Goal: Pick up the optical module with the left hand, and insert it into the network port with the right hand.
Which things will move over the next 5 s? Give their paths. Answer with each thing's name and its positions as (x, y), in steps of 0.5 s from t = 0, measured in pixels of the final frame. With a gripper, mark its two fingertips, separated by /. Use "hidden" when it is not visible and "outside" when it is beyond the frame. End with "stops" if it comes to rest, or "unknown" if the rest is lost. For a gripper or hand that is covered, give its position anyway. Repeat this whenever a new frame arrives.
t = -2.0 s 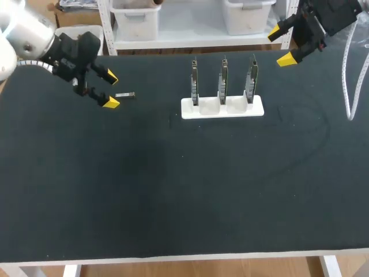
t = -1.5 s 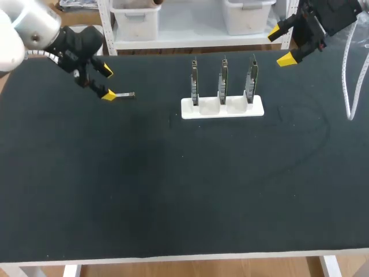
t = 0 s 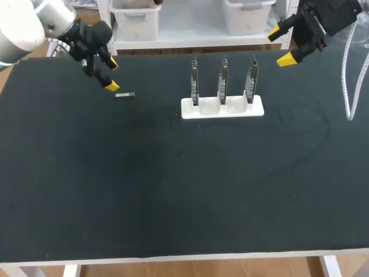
robot's left gripper: (115, 68)/(116, 87) (116, 71)/(115, 89) (119, 76)/(119, 93) (119, 82)/(120, 99) (123, 81)/(124, 98) (120, 78)/(121, 96) (119, 83)/(121, 101) (116, 84)/(118, 102) (117, 82)/(118, 101) (116, 79)/(117, 99) (113, 84)/(115, 103)

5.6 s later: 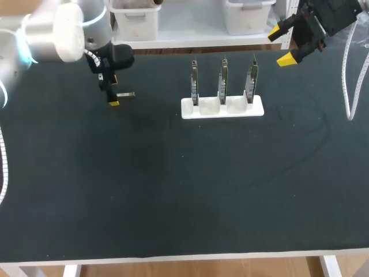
small silver optical module: (125, 95) (125, 95) (125, 95) (125, 94) (126, 90) (127, 87) (125, 86) (123, 85) (123, 75) (123, 70) (123, 71)
robot's left gripper: (114, 83)/(116, 104) (115, 84)/(116, 104) (116, 84)/(117, 104) (117, 89)/(117, 99) (117, 93)/(117, 95) (120, 87)/(120, 90) (118, 89)/(118, 91) (116, 90)/(116, 93) (116, 82)/(115, 85) (116, 77)/(116, 79) (118, 79)/(117, 81)

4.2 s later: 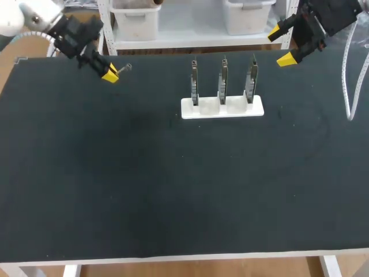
small silver optical module: (123, 70) (123, 70) (123, 71) (133, 58) (146, 53) (155, 51) (157, 51) (180, 46) (208, 40) (223, 41) (233, 44)
robot's left gripper: (117, 77)/(116, 79) (118, 79)/(117, 82) (118, 79)/(117, 81) (123, 69)/(123, 71) (144, 57)/(143, 60) (150, 57)/(149, 60) (150, 57)/(149, 60) (178, 51)/(177, 55) (203, 43)/(202, 46) (217, 46)/(217, 49) (226, 51)/(226, 55)

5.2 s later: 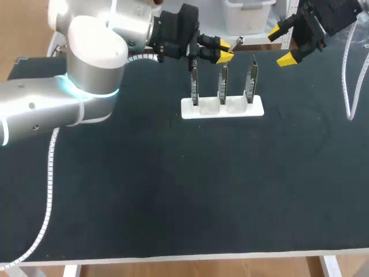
small silver optical module: (236, 45) (242, 43) (244, 44) (245, 43) (245, 43) (256, 52) (265, 53) (267, 53) (270, 45) stops
robot's left gripper: (231, 51)/(231, 55) (238, 49)/(238, 53) (241, 50)/(241, 54) (242, 49)/(241, 53) (242, 49)/(242, 53) (251, 60)/(252, 63) (263, 58)/(263, 62) (264, 62)/(265, 66) (267, 52)/(267, 56) (269, 51)/(269, 54) (270, 51)/(270, 54)

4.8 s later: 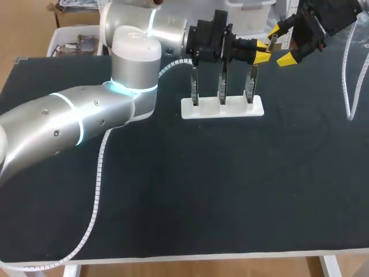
robot's right gripper: (278, 62)/(269, 40) (278, 62)/(269, 40) (278, 62)/(269, 40) (278, 62)/(269, 40) (283, 55)/(274, 32) (281, 55)/(271, 28) (272, 53)/(262, 25) stops

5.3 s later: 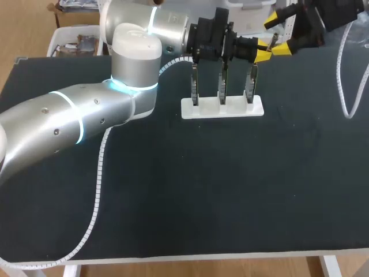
robot's left gripper: (270, 51)/(270, 54) (270, 50)/(269, 54) (270, 50)/(269, 54) (271, 41)/(269, 64) (264, 41)/(263, 66) (252, 42)/(252, 66) (250, 41)/(251, 65) (247, 38)/(248, 63) (244, 33)/(244, 57) (243, 36)/(244, 60) (243, 36)/(244, 60)
robot's right gripper: (272, 50)/(265, 27) (269, 41)/(267, 36) stops

